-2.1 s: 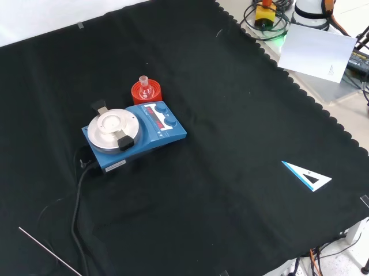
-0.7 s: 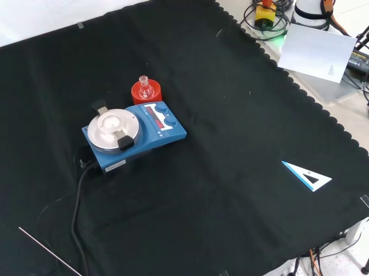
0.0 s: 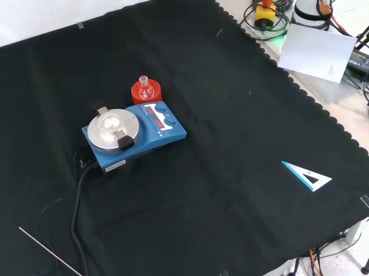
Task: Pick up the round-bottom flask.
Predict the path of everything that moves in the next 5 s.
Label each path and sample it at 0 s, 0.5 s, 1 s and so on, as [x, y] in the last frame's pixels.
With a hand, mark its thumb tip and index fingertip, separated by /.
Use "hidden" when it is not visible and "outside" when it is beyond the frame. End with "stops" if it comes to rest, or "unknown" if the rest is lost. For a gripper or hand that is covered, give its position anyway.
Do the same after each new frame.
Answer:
white five-fingered robot hand: outside outside outside [125, 43]/[96, 38] [129, 47]/[101, 43] [133, 53]/[106, 50] [137, 59]/[111, 57] [144, 63]/[120, 62] [155, 70]/[130, 69] [159, 76]/[135, 76] [159, 79]/[134, 79]

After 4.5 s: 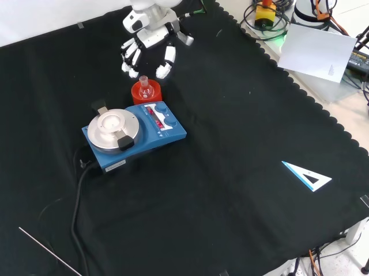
white five-fingered robot hand: [159, 76]/[135, 76] [159, 79]/[134, 79] [158, 82]/[133, 81] [157, 84]/[132, 83] [154, 83]/[130, 82] [149, 78]/[125, 77] [153, 81]/[130, 80] [154, 83]/[131, 82] [153, 83]/[134, 82] [150, 83]/[135, 81] [147, 81]/[135, 79]

